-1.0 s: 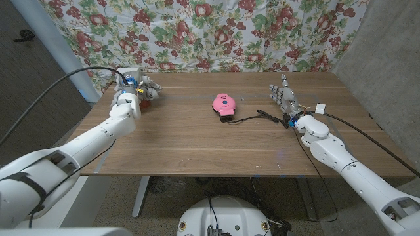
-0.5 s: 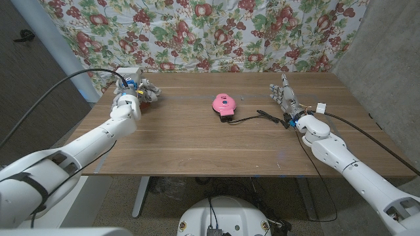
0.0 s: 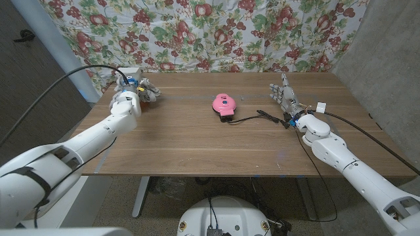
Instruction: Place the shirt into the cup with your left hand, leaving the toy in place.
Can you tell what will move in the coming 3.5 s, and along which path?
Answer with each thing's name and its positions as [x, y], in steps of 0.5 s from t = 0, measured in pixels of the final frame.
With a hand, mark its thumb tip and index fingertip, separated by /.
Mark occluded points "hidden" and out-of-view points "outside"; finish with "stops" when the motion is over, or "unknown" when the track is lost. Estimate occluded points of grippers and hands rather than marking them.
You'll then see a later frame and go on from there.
left robot hand: [146, 81]/[138, 83] [147, 81]/[139, 83] [147, 81]/[140, 83] [148, 80]/[140, 82] [150, 78]/[143, 80] [151, 77]/[143, 77] [152, 78]/[144, 73] [152, 79]/[146, 68]

